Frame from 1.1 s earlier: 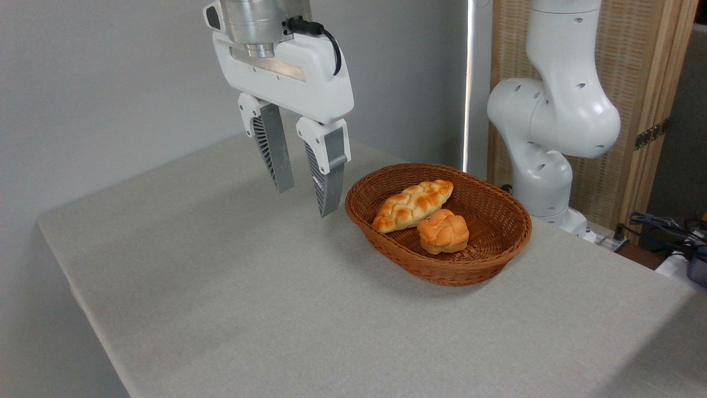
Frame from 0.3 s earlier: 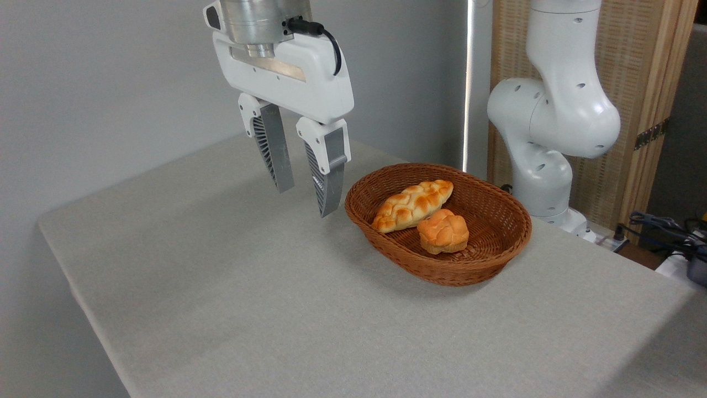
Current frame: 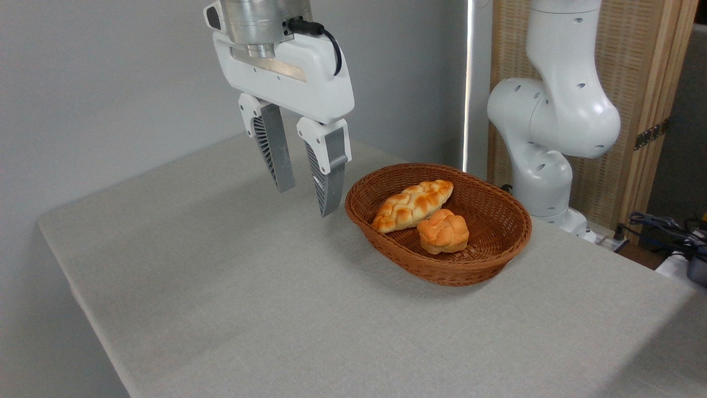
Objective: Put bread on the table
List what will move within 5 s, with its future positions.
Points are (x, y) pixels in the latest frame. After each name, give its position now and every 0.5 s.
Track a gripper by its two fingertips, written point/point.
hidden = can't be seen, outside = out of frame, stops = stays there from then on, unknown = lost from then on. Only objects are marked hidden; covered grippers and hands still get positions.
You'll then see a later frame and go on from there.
round orange bread roll: (443, 232) (443, 232) (443, 232) (443, 232) (442, 232) (440, 231) (442, 235) (444, 237) (435, 230) (411, 213) (380, 216)
robot gripper: (286, 189)/(329, 213) (305, 187)/(348, 210) (377, 179)/(416, 201) (418, 204)/(457, 227) (426, 215)/(464, 239) (426, 222)/(463, 247) (429, 224)/(459, 245) (432, 226)/(454, 242) (425, 220)/(441, 232) (400, 200)/(416, 213) (370, 201)/(384, 214)

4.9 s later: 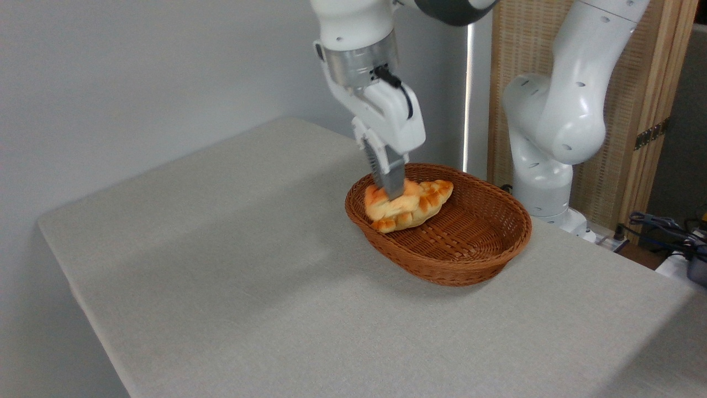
round orange bread roll: (392, 200) (333, 281) (300, 330) (290, 341) (277, 342) stops
robot gripper: (381, 185)/(395, 198) (325, 268)/(339, 279) (291, 315)/(307, 329) (279, 326)/(299, 344) (267, 313)/(302, 342) (257, 252)/(298, 287) (258, 219)/(298, 252) (261, 195)/(300, 225) (272, 184)/(311, 210) (280, 190)/(318, 216) (278, 191)/(317, 215)

